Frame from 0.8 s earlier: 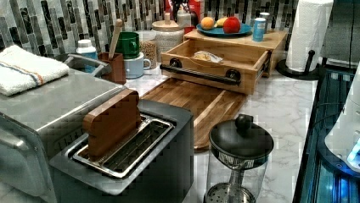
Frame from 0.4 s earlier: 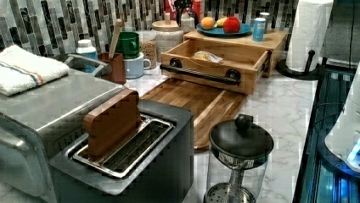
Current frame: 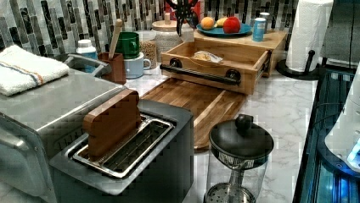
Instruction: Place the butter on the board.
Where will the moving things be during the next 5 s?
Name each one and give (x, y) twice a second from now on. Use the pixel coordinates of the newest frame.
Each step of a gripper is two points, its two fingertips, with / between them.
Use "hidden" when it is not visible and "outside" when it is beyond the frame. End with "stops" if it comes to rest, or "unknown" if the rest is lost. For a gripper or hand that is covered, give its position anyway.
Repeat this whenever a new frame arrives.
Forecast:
pale butter block: (187, 33) (202, 52) (207, 68) (203, 82) (201, 97) (200, 113) (199, 123) stops
black robot gripper: (180, 36)/(195, 29) (194, 52)/(210, 52) (200, 67)/(215, 69) (195, 80)/(212, 83) (191, 93)/(209, 96) (187, 106)/(207, 109) (179, 110)/(209, 114) (179, 112)/(211, 117) (179, 114)/(214, 120) stops

